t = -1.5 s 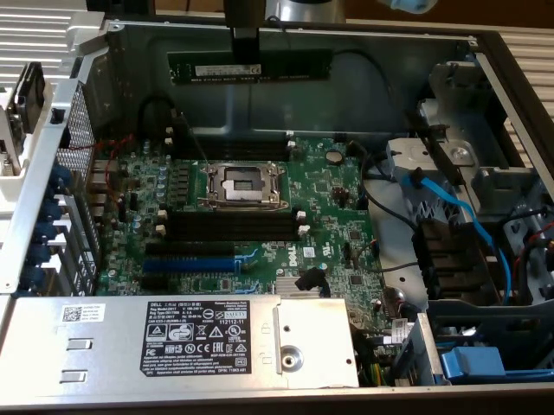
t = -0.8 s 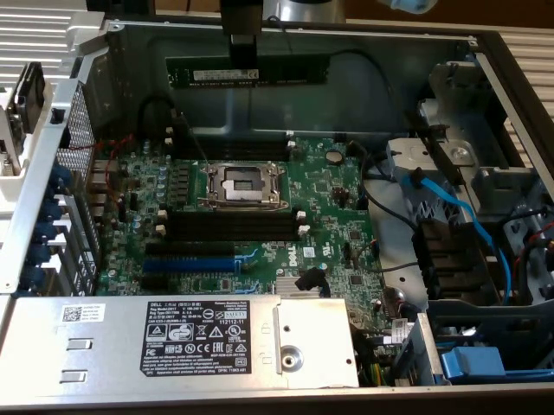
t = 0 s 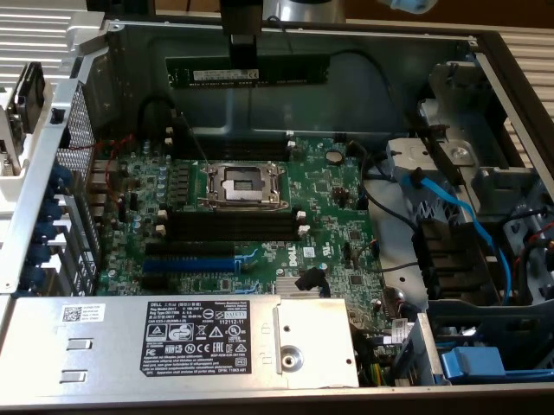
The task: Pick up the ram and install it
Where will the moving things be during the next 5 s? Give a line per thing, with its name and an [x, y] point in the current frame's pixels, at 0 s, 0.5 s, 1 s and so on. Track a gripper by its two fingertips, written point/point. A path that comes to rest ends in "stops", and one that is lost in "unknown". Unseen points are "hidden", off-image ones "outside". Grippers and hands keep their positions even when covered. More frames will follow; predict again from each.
green RAM stick: [248, 71] [240, 71] [232, 72] [231, 75] [231, 79] [232, 83] [233, 87] [233, 90] [234, 92] [233, 94] [233, 100]
gripper: [241, 61]/[242, 63] [241, 62]/[241, 63] [227, 63]/[227, 64] [225, 63]/[225, 65] [227, 70]/[228, 72] [228, 77]/[228, 79] [228, 80]/[228, 82] [228, 81]/[228, 83] [228, 83]/[228, 85] [228, 85]/[228, 86] [228, 93]/[228, 95]

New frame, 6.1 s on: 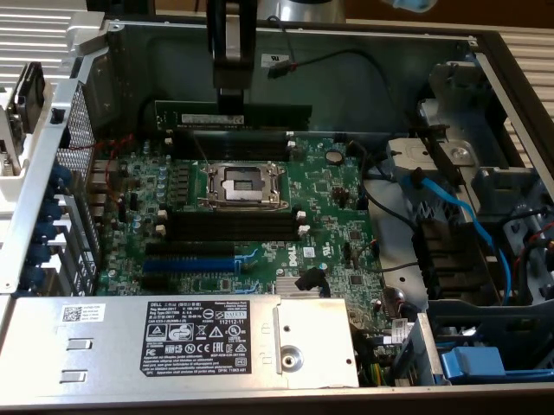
green RAM stick: [234, 117] [235, 126] [236, 136] [237, 141] [238, 146] [238, 149] stops
gripper: [229, 108]/[229, 109] [230, 117]/[230, 118] [231, 127]/[231, 129] [235, 134]/[235, 135] [235, 138]/[235, 140] [235, 143]/[235, 145] stops

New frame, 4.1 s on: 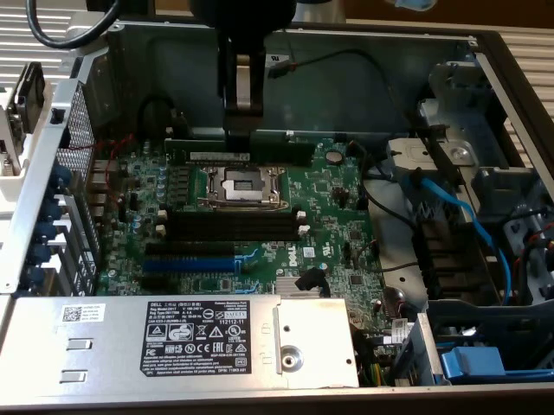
green RAM stick: [240, 153] [241, 153] [242, 153] [242, 157] [242, 161] [242, 165] [241, 172] [240, 179] [238, 186] [236, 191] [236, 198]
gripper: [236, 146]/[236, 148] [237, 145]/[237, 146] [238, 145]/[238, 146] [238, 146]/[238, 148] [239, 151]/[239, 153] [238, 158]/[238, 159] [237, 165]/[237, 166] [237, 173]/[237, 174] [235, 180]/[235, 182] [233, 186]/[233, 187] [233, 192]/[233, 194]

